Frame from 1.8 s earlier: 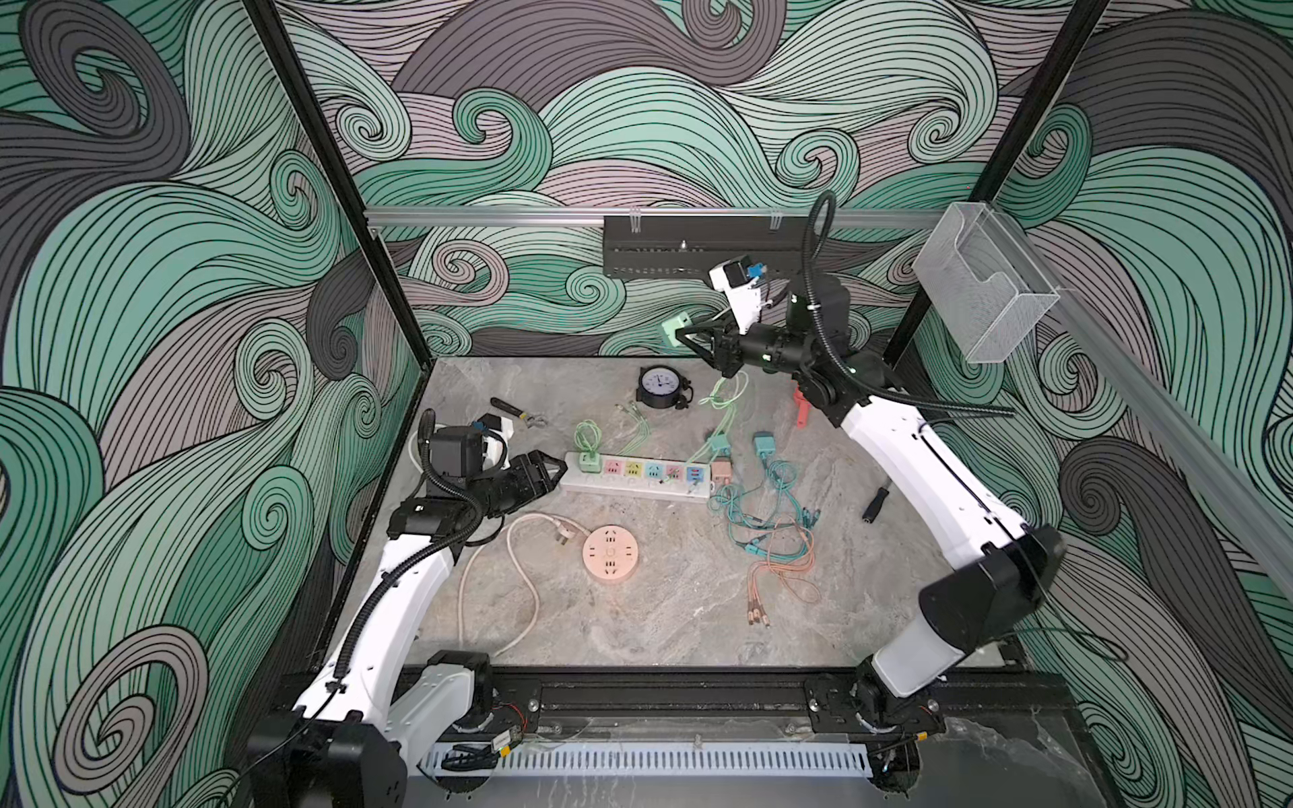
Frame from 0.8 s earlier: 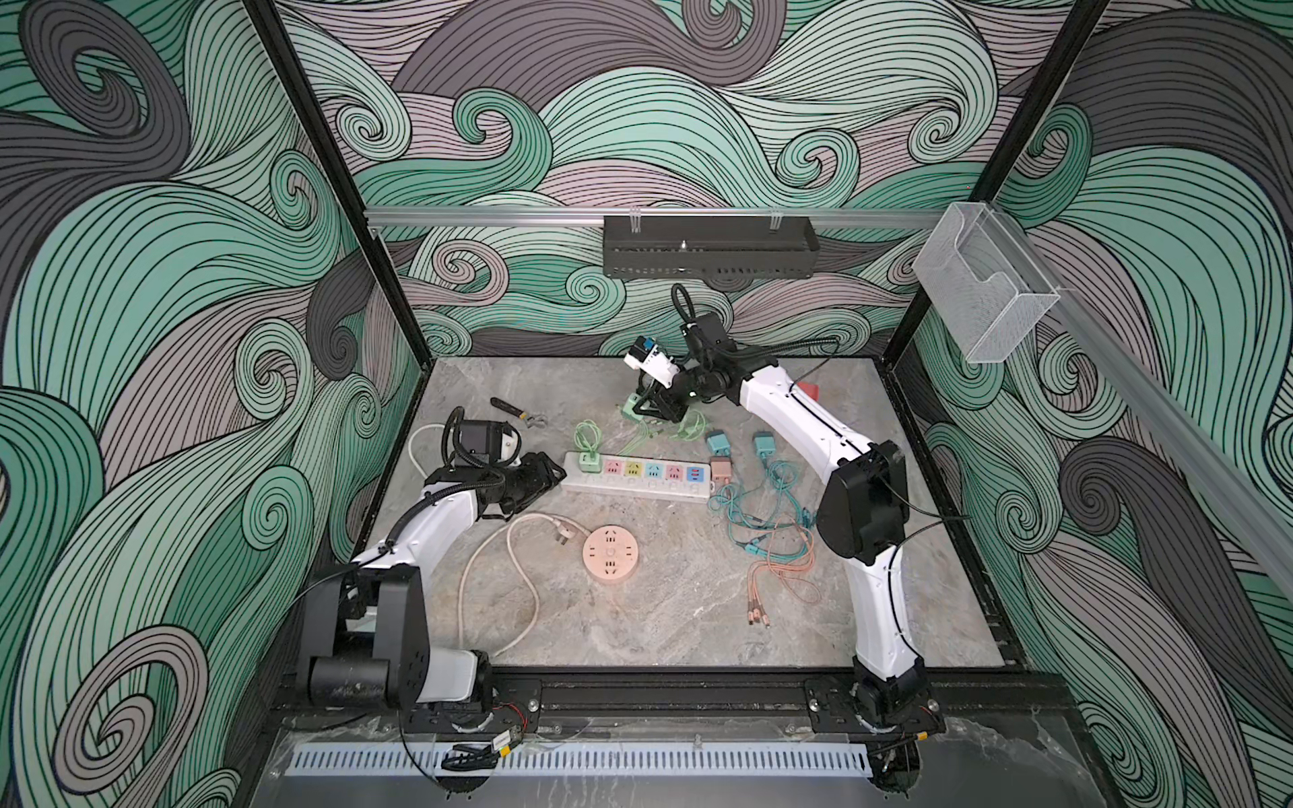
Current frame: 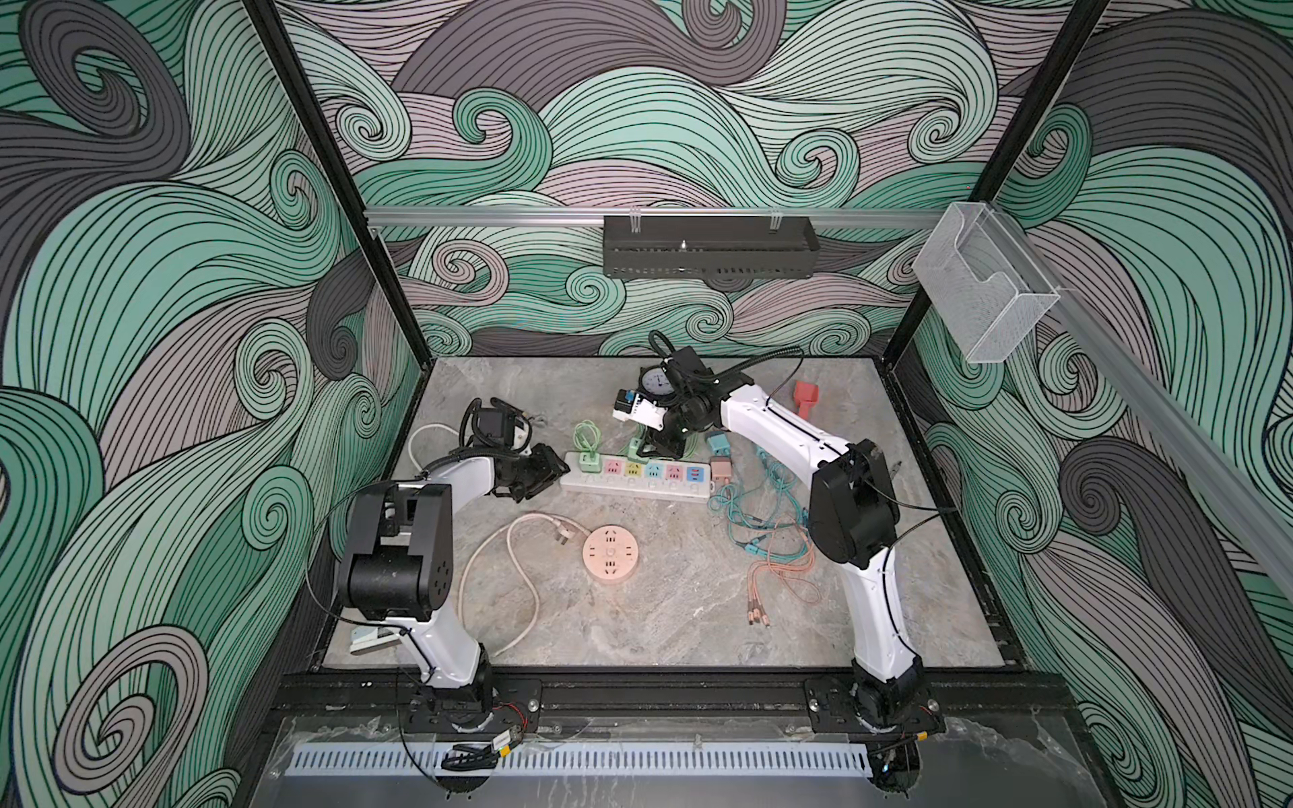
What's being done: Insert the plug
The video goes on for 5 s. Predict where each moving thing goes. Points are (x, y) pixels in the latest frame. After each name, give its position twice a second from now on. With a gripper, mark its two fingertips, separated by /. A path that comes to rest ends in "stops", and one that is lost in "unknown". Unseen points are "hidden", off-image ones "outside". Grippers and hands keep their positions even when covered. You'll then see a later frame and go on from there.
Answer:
robot's left gripper: (550, 478)/(565, 466) (552, 480)/(566, 470) (554, 481)/(566, 471) (554, 480)/(567, 471) (554, 480)/(567, 471) (546, 473)/(562, 461) (538, 467)/(555, 453) (529, 463)/(551, 445) (525, 465)/(550, 448) stops
robot's right gripper: (640, 453)/(643, 443) (637, 464)/(639, 454) (634, 463)/(636, 453) (634, 464)/(636, 454) (636, 468)/(637, 458) (636, 468)/(638, 457) (643, 463)/(652, 442) (674, 486)/(688, 463) (726, 457)/(753, 443) (720, 441)/(748, 430) (710, 441)/(734, 432)

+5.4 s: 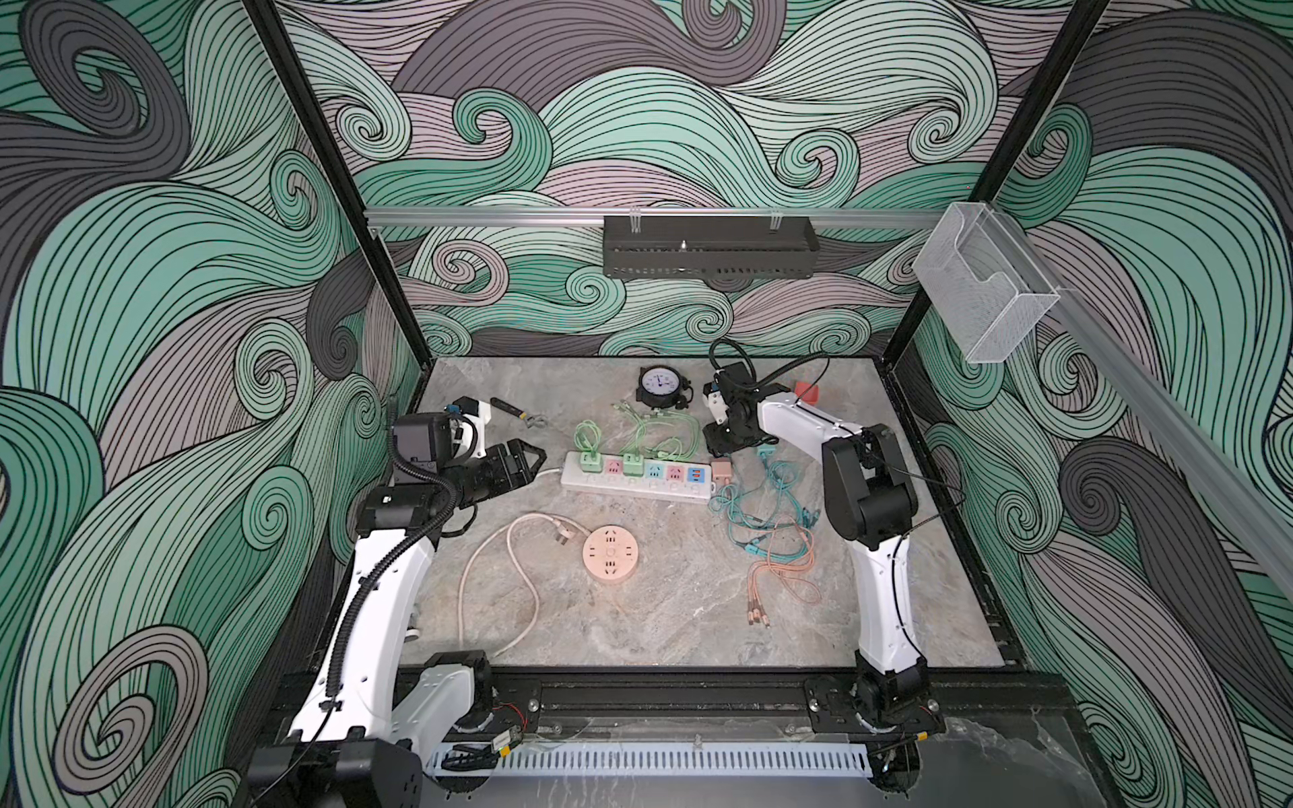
teal charger plug: (717, 442) (717, 442) (727, 420) (733, 387) (719, 393) (694, 427) (669, 461) (669, 461) (666, 448) (664, 431) (662, 420)
robot's left gripper: (514, 466)/(545, 454) (513, 467)/(545, 456) (532, 460)/(559, 449) (553, 445)/(570, 434) (599, 439)/(611, 432) (638, 454)/(648, 448) (653, 458)/(661, 455) (654, 458)/(658, 456) (653, 451)/(658, 449) (648, 431)/(653, 431) (649, 420)/(653, 420)
robot's right gripper: (710, 449)/(731, 441) (715, 446)/(731, 441) (725, 428)/(742, 422) (737, 389)/(755, 381) (706, 423)/(720, 406) (679, 455)/(691, 433) (659, 476)/(668, 453) (658, 473)/(667, 450) (681, 489)/(708, 449) (659, 470)/(679, 451) (658, 430)/(669, 426)

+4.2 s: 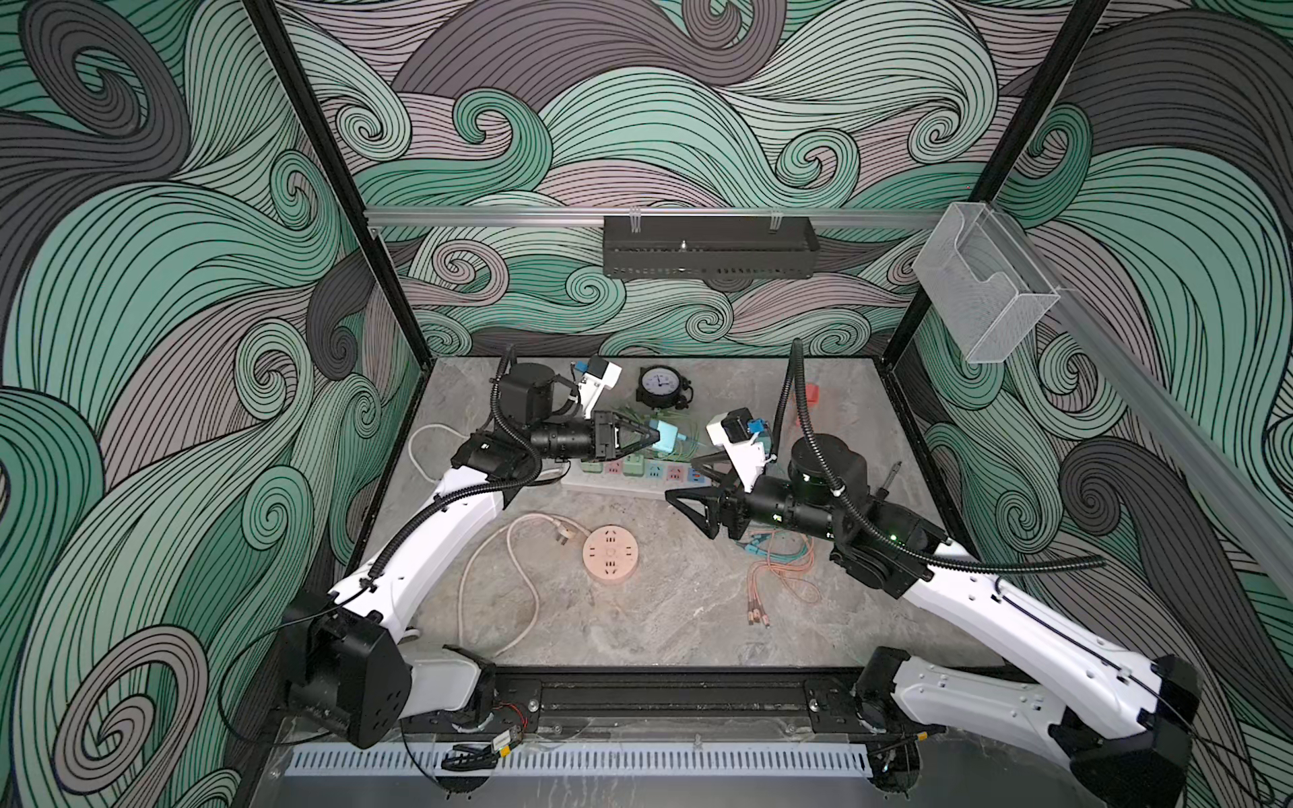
teal charger plug: (665, 436) (663, 426) (661, 416) (664, 411) (676, 407) (704, 375) (709, 324) (701, 333) (687, 407) (679, 453) (676, 463)
robot's left gripper: (652, 436)/(657, 435) (648, 425)/(652, 425) (649, 420)/(652, 420) (650, 416)/(653, 416) (633, 422)/(642, 419) (582, 431)/(597, 423) (547, 459)/(569, 444) (537, 467)/(560, 450) (546, 475)/(563, 461) (550, 465)/(564, 453) (557, 465)/(570, 455)
robot's right gripper: (666, 494)/(691, 464) (662, 442)/(678, 433) (655, 424)/(661, 422) (660, 417)/(663, 415) (682, 412)/(687, 409) (712, 377)/(719, 372) (713, 315)/(723, 309) (704, 330)/(713, 322) (693, 420)/(699, 412) (679, 460)/(683, 451) (681, 472)/(684, 462)

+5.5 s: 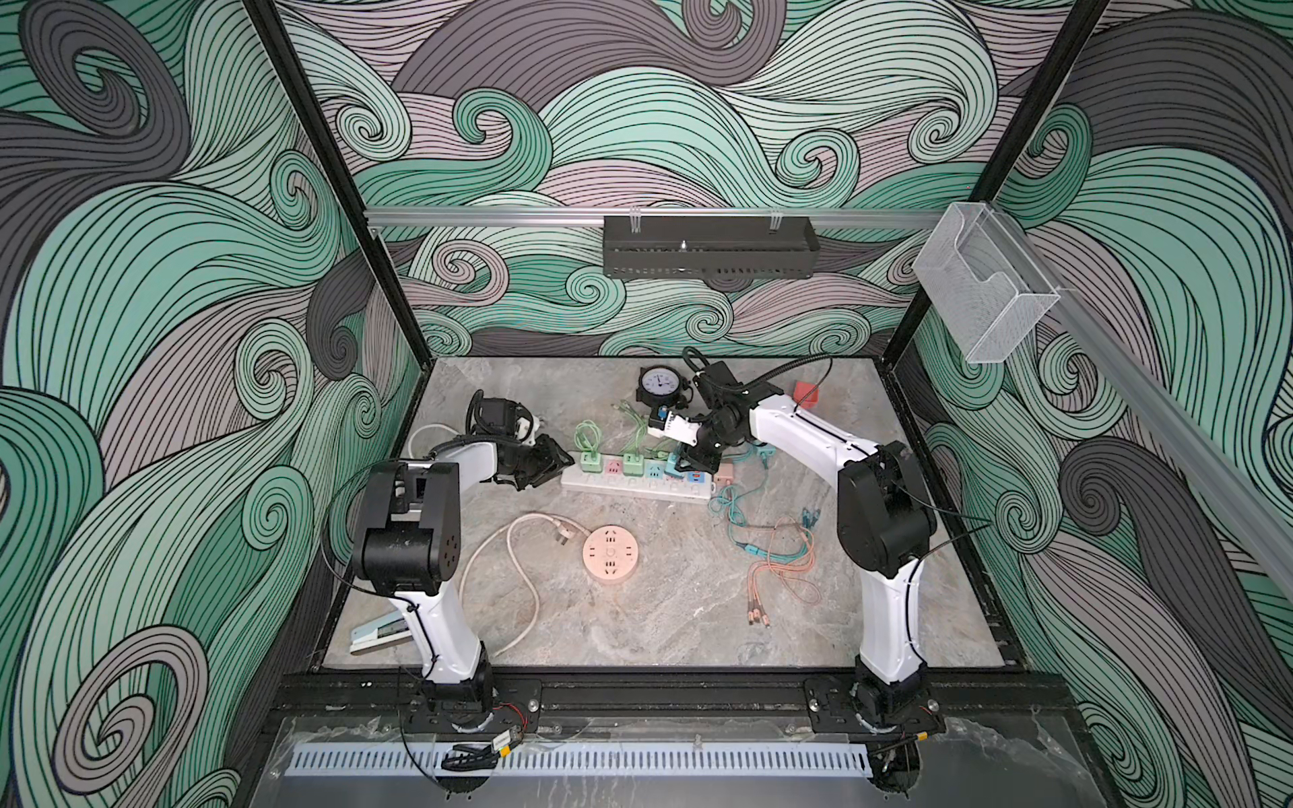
robot's left gripper: (558, 468)/(570, 459) (559, 470)/(569, 462) (559, 473)/(569, 465) (559, 473)/(569, 466) (555, 471)/(567, 461) (537, 457)/(553, 443) (523, 452)/(543, 436) stops
robot's right gripper: (679, 468)/(682, 458) (680, 468)/(683, 458) (682, 469)/(684, 458) (679, 472)/(681, 462) (680, 473)/(682, 463) (679, 473)/(682, 461) (686, 489)/(700, 457) (708, 504)/(729, 479) (754, 454)/(781, 445) stops

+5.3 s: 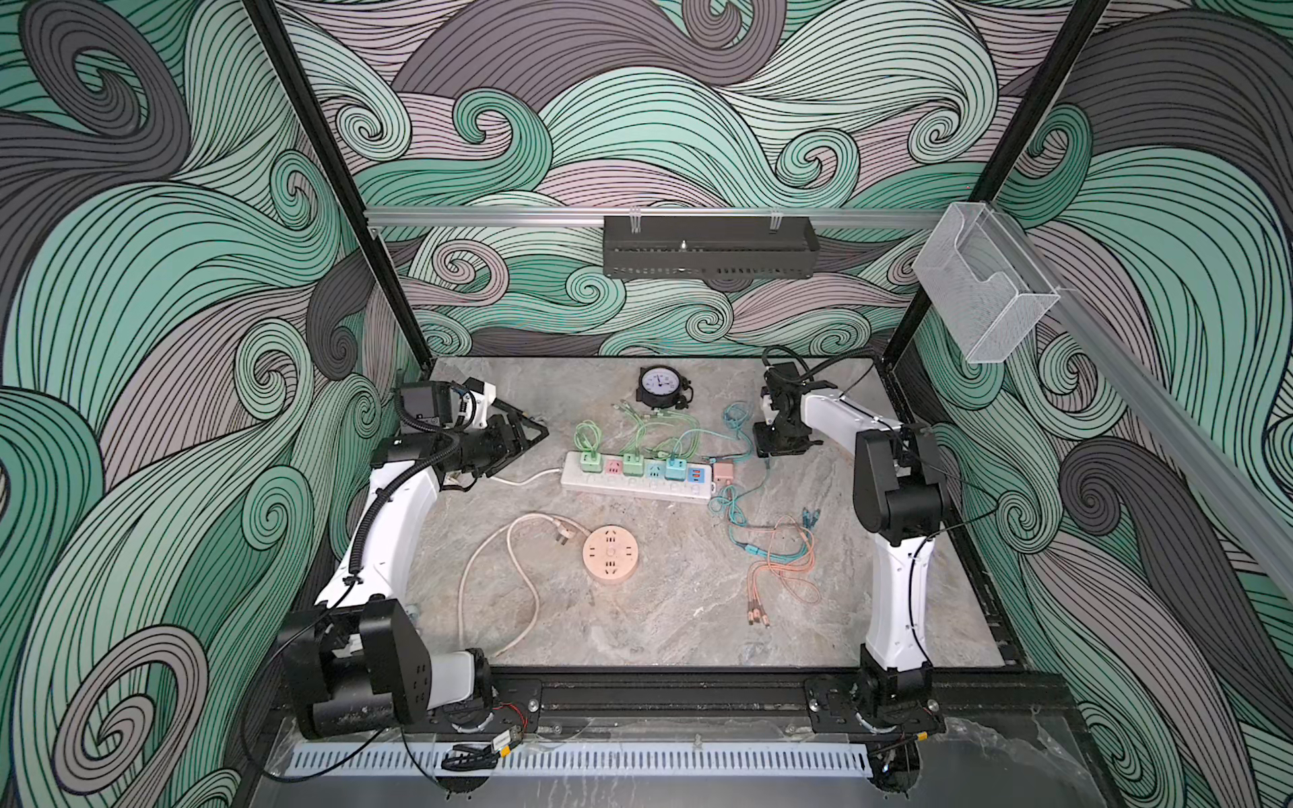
teal charger plug: (764, 442) (768, 444) (754, 410) (687, 440) (663, 463) (658, 471) (657, 474) (657, 475) (659, 456) (663, 436) (661, 424)
robot's left gripper: (522, 447)/(546, 431) (524, 446)/(547, 430) (548, 441)/(564, 428) (610, 453)/(622, 448) (630, 464)/(640, 460) (639, 470)/(645, 467) (641, 472)/(645, 470) (641, 474)/(644, 472) (645, 463)/(648, 460) (646, 440)/(649, 438) (644, 432)/(646, 431)
robot's right gripper: (760, 453)/(782, 451) (766, 456)/(784, 454) (748, 418)/(765, 410) (682, 464)/(691, 445) (662, 483)/(669, 460) (652, 490)/(658, 467) (655, 490)/(660, 466) (656, 491)/(660, 467) (680, 500)/(702, 455) (667, 491)/(689, 477) (656, 444)/(664, 438)

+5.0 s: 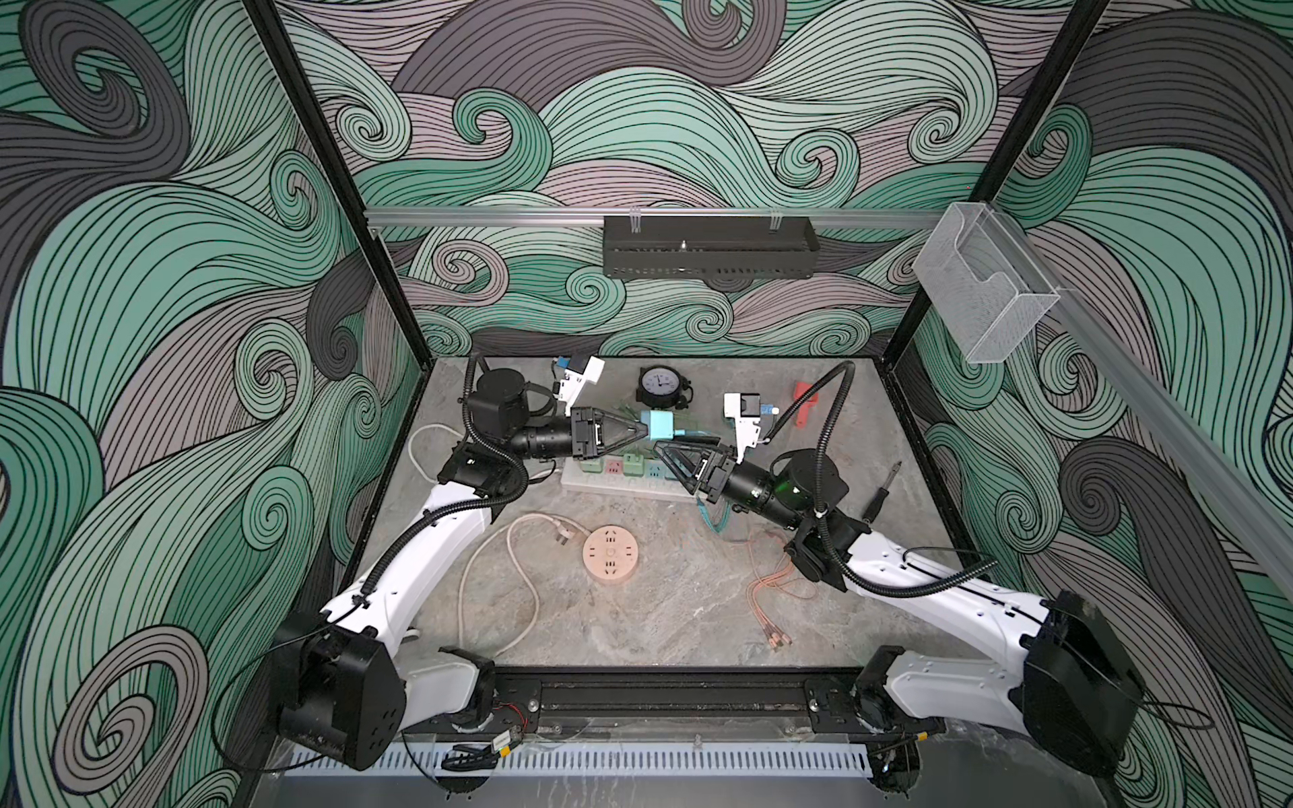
teal charger plug: (661, 424) (657, 422) (655, 428) (666, 451) (660, 513) (625, 520) (612, 535) stops
robot's left gripper: (644, 432)/(646, 431) (643, 434)/(645, 433) (642, 439)/(644, 439) (617, 454)/(625, 451) (566, 511)/(583, 500) (561, 547)/(576, 536) (567, 545)/(579, 537) (578, 551)/(589, 545) stops
robot's right gripper: (656, 444)/(664, 438) (656, 430)/(659, 427) (656, 429)/(659, 427) (670, 452)/(676, 445) (662, 518)/(667, 506) (623, 523)/(625, 511) (616, 540)/(616, 528) stops

